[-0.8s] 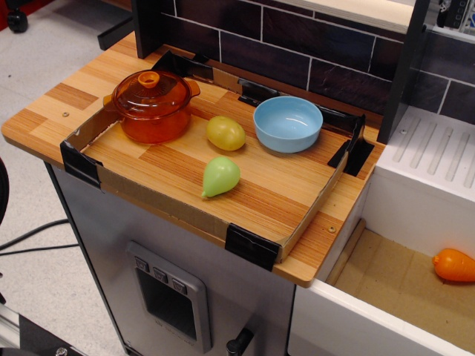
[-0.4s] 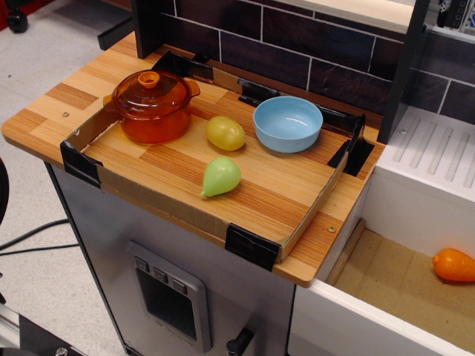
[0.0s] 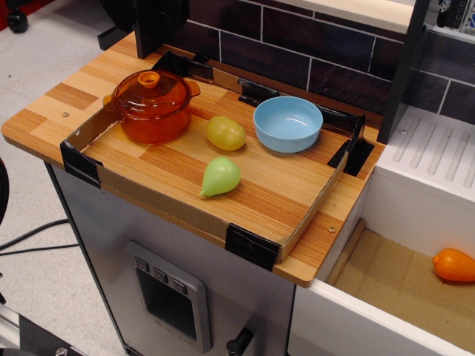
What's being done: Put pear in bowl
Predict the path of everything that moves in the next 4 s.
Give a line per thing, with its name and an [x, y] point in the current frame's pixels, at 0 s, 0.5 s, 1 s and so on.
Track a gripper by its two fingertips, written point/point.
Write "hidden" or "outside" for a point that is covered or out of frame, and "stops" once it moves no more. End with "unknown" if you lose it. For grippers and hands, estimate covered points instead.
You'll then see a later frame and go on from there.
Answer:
green toy pear: [220, 177] [220, 177] [218, 176] [212, 174] [206, 173] [211, 118] [244, 76] [281, 103] [298, 123]
black robot gripper: [126, 31]/[168, 39] [145, 69]/[186, 82] [168, 114]/[205, 133] [177, 143]/[211, 162] [187, 172]/[217, 191] [190, 123]/[225, 133] [223, 84]/[264, 87] [238, 93]/[285, 98] [239, 79]/[288, 83]

